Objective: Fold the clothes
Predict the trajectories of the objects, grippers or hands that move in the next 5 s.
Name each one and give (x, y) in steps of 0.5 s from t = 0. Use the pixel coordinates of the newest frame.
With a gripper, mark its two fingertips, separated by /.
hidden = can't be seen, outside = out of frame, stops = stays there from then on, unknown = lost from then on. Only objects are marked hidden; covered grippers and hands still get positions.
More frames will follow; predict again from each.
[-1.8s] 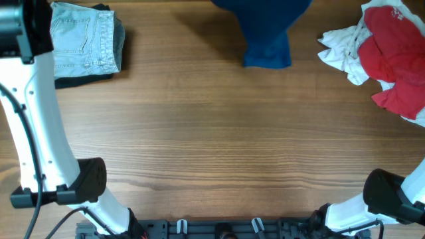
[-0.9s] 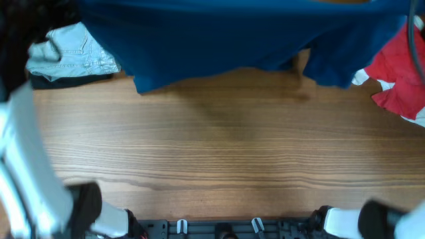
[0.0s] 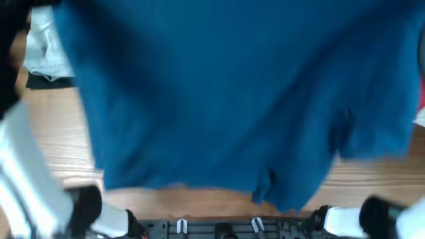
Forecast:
blue t-shirt: (239, 90) (276, 23) (261, 36) (253, 54) (248, 74) (243, 94) (237, 107) (235, 111) stops
robot's left gripper: outside outside outside (100, 34)/(100, 34) (92, 36)/(93, 36) (121, 110)/(121, 110) (132, 138)/(132, 138) (135, 166)/(143, 160) (127, 159)/(153, 139) (133, 65)/(163, 60) (128, 56)/(156, 53)
robot's right gripper: outside outside outside outside (403, 24)/(404, 24) (352, 98)/(352, 98) (325, 140)/(325, 140) (313, 143)/(328, 153) (318, 118)/(338, 128) (305, 49)/(327, 48) (300, 34)/(320, 32)

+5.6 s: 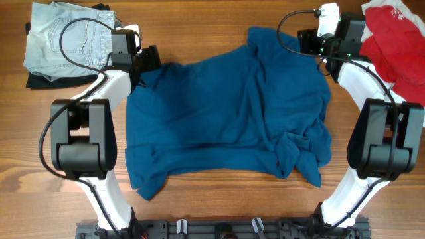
blue t-shirt: (232, 113) (232, 113) (232, 113) (232, 112) (232, 111) (231, 108) (223, 93) (220, 88) stops
robot's left gripper: (132, 56)/(155, 53) (131, 65)/(153, 63) (140, 65)/(144, 65) (142, 62)/(143, 62) (141, 63)/(141, 63) (139, 40)/(139, 40) (115, 15)/(116, 15) (104, 21)/(132, 12) (115, 44)/(144, 34) (117, 86)/(146, 70) (119, 100)/(150, 85)
robot's right gripper: (299, 33)/(316, 30) (298, 35)/(315, 33) (297, 38)/(310, 37) (293, 38)/(306, 37) (294, 48)/(301, 48) (303, 29)/(303, 29) outside (302, 14)/(322, 14) (303, 49)/(330, 61) (268, 98)/(296, 104) (262, 123)/(279, 127)

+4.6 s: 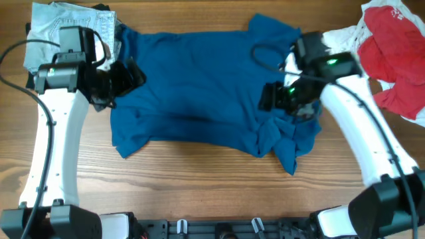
blue t-shirt: (220, 88) (220, 88) (220, 88) (221, 89) (222, 92) (224, 95) (225, 97) (225, 97) (225, 97) (221, 95) (219, 95)
robot's left gripper: (116, 96)/(146, 79) (118, 98)/(149, 83) (113, 96)/(145, 81) (112, 89)/(144, 74) (112, 87)/(144, 73) stops
robot's right gripper: (260, 108)/(286, 113) (263, 122)/(278, 126) (274, 128)/(276, 129) (284, 152)/(284, 152) (273, 183)/(273, 183) (256, 172)/(277, 178) (309, 120)/(327, 135) (312, 112)/(325, 126) (309, 121)/(309, 121) (268, 117)/(273, 118) (283, 112)/(298, 121)

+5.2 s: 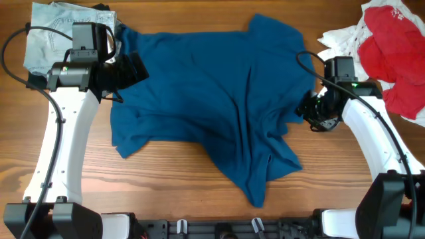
blue t-shirt: (219, 95) (219, 95) (219, 95) (220, 95) (228, 97) (232, 98) (232, 98) (232, 98) (233, 98) (239, 97) (255, 94)
robot's right gripper: (296, 113)/(309, 121) (281, 124)/(291, 130) (271, 125)/(277, 128) (295, 112)/(295, 112) (350, 100)/(350, 100) (338, 121)/(356, 130) (347, 91)/(368, 100) (326, 100)/(343, 107) (321, 99)/(332, 102) (339, 85)/(339, 85) (353, 58)/(379, 62)

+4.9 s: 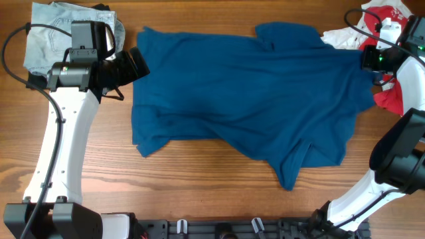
robot's left gripper: (113, 78)/(145, 65) (114, 82)/(146, 69) (136, 129)/(166, 111) (140, 148)/(156, 127) (140, 149)/(142, 132) (138, 148)/(138, 134) (146, 150)/(147, 139) (148, 145)/(148, 145) (140, 135)/(140, 135) (139, 129)/(139, 129) (138, 129)/(138, 129)
robot's right gripper: (359, 57)/(372, 59) (352, 54)/(381, 67) (309, 79)/(341, 95) (310, 105)/(340, 127) (301, 112)/(328, 133) (301, 111)/(328, 133) (301, 112)/(328, 132) (301, 114)/(327, 135) (300, 126)/(326, 147) (295, 152)/(308, 165) (296, 162)/(298, 165)

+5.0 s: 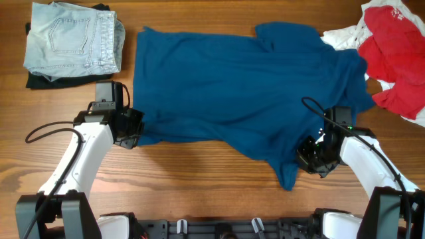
robot's left gripper: (138, 129)/(138, 129) (132, 129)/(132, 129) (116, 122)/(116, 122) (111, 127)/(111, 127) (120, 127)/(120, 127) (132, 105)/(132, 105) (129, 97)/(129, 97) (127, 97)/(127, 97) (118, 111)/(135, 89) (113, 95)/(140, 78) (122, 38)/(154, 31)
robot's right gripper: (296, 162)/(298, 165) (301, 158)/(302, 159) (328, 148)/(329, 148) (348, 144)/(349, 144) (345, 130)/(345, 130) (333, 114)/(333, 114) (328, 104)/(328, 104) (333, 93)/(333, 94) (327, 86)/(342, 95) (331, 76)/(350, 85) (315, 44)/(338, 48)

